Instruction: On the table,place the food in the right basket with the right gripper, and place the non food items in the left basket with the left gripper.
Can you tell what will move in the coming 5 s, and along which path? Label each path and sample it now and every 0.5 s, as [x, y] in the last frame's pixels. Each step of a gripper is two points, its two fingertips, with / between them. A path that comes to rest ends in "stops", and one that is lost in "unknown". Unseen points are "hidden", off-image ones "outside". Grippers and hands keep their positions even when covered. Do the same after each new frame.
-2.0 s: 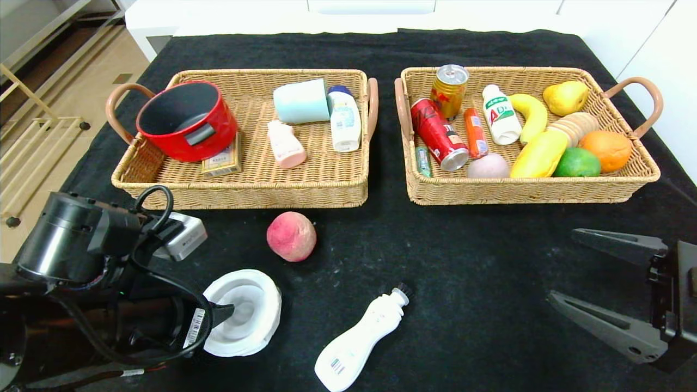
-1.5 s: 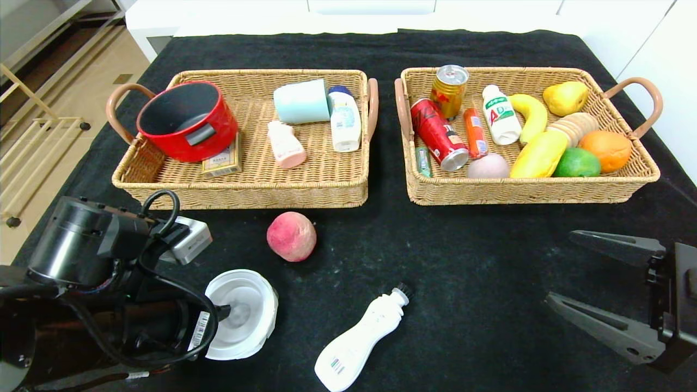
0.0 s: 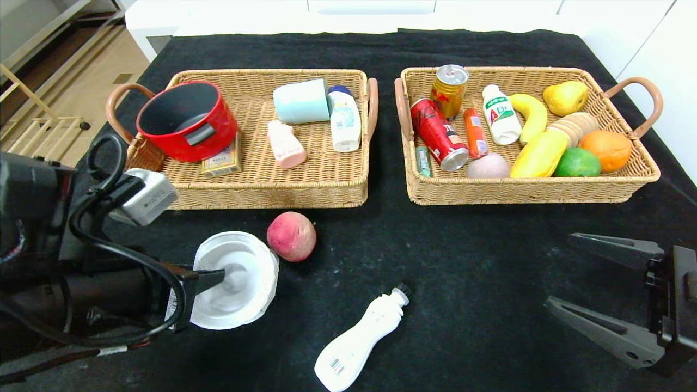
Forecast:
white bowl: [232, 280] [245, 191] [266, 134] [285, 130] [292, 137] [300, 144] stops
robot's left gripper: [203, 271]/[217, 275] [214, 187]/[228, 188] [235, 127]/[248, 127] [259, 132]/[271, 132] [257, 137]/[280, 137] [248, 138]/[289, 139] [253, 142]/[304, 149] [283, 168]/[339, 190] [312, 214]/[364, 262] [333, 264]/[377, 331] [342, 292]/[381, 363]

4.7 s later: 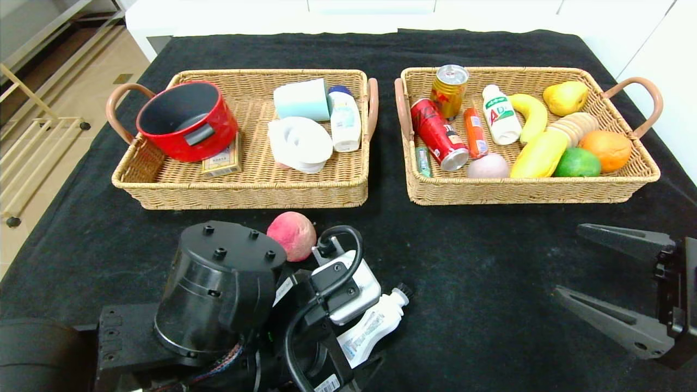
white bottle with black tip: [359, 341] [359, 341] [359, 341] [359, 341] [358, 339] [358, 337] [356, 310] [353, 283] [348, 252] [331, 196] [293, 154]
robot's left gripper: [340, 282]/[380, 353] [343, 293]/[382, 364] [343, 300]/[381, 369] [346, 308]/[376, 364] [354, 322]/[369, 351] [355, 323]/[370, 352] [360, 313]/[377, 339] [351, 278]/[368, 296] [340, 242]/[358, 256] [318, 179]/[338, 187] [283, 140]/[303, 144]

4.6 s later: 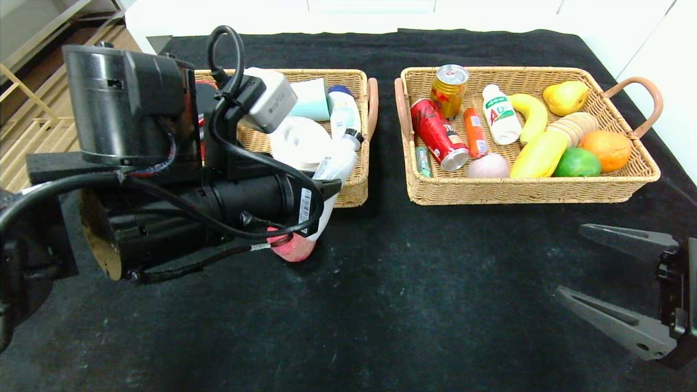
white bottle with black tip: [328, 185] [284, 146] [251, 122] [237, 125] [257, 156] stops
robot's left gripper: [312, 170]/[332, 177] [274, 133]/[293, 137] [221, 108]/[241, 110] [220, 112]/[246, 114] [215, 115]/[260, 120] [228, 144]/[283, 155] [229, 216]/[288, 243] [243, 228]/[303, 249] [253, 232]/[310, 251] [262, 229]/[317, 246] [262, 232]/[316, 248]
robot's right gripper: [563, 289]/[586, 230] [564, 289]/[587, 230] [565, 289]/[587, 230] [565, 289]/[587, 230] [564, 289]/[586, 231] [564, 291]/[586, 232] [561, 293]/[583, 234] [560, 294]/[582, 235] [560, 294]/[582, 235] outside [590, 290]/[611, 222]

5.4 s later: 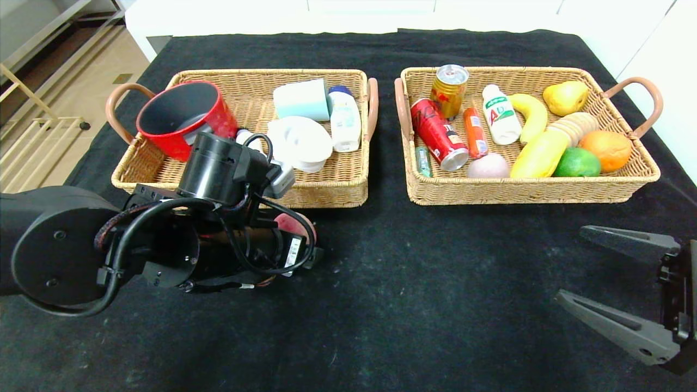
pink peach: [292, 236] [291, 234] [291, 234] [300, 234] [338, 241] [397, 254] [451, 258] [455, 264] stops
robot's left gripper: [263, 234]/[317, 250] [274, 240]/[308, 251] [276, 242]/[308, 252] [280, 240]/[313, 253] [321, 252]/[355, 272] [386, 253]/[420, 279] [431, 252]/[465, 277] [434, 260]/[467, 285] [426, 256]/[469, 290] [395, 248]/[446, 295] [325, 272]/[371, 333]
robot's right gripper: [563, 293]/[585, 233] [560, 294]/[582, 235] [560, 294]/[582, 235] [566, 289]/[588, 230] [582, 265]/[610, 209] [608, 238]/[641, 191] [633, 217]/[673, 173] [637, 216]/[678, 172] [636, 218]/[677, 174] [633, 228]/[671, 184] [599, 262]/[627, 216]

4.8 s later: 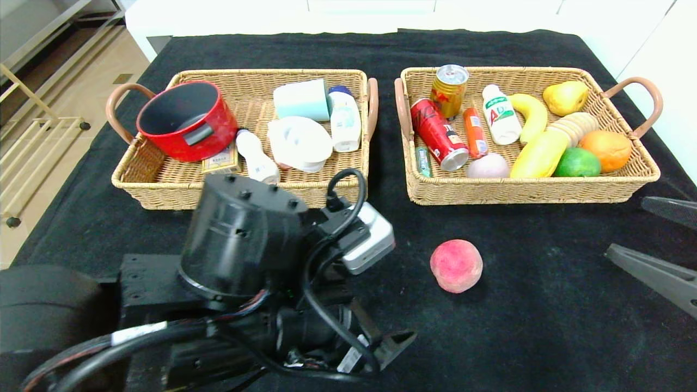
pink peach: [456, 266] [456, 266] [456, 266] [456, 266] [456, 266] [456, 266] [456, 266] [456, 266] [459, 259] [488, 211] [495, 158]
robot's left gripper: [354, 275]/[403, 335] [294, 266]/[339, 321] [282, 261]/[328, 312] [268, 247]/[316, 297] [259, 238]/[310, 289] stops
robot's right gripper: [612, 252]/[644, 208] [575, 266]/[609, 224] [528, 256]/[586, 228] [467, 226]/[542, 226] [437, 240]/[507, 243] [420, 252]/[486, 253] [432, 255]/[475, 256] [433, 258]/[474, 259] [437, 255]/[479, 254] [469, 191]/[516, 187] [481, 121]/[527, 122]

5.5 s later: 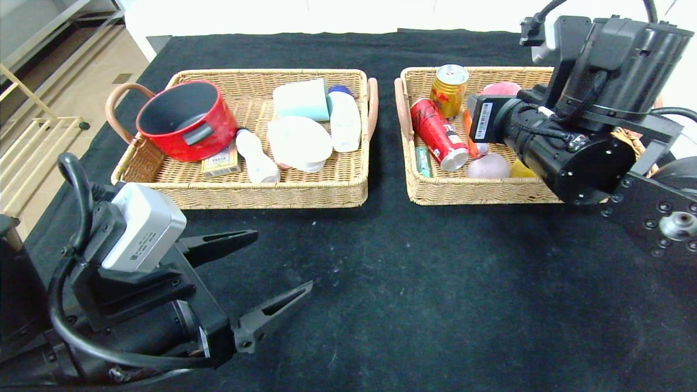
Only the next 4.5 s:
pink peach: [502, 108] [487, 128] [482, 136] stops
robot's left gripper: [257, 237]/[308, 289] [258, 239]/[308, 292] [261, 241]/[311, 294] [261, 241]/[311, 292] [214, 221]/[270, 258] [117, 231]/[184, 269] outside/[65, 350] outside outside outside
robot's right gripper: [476, 100]/[518, 101] [468, 117]/[507, 117] [465, 119]/[516, 119] [475, 123]/[538, 121] [518, 162]/[591, 152] [646, 233]/outside outside outside outside outside

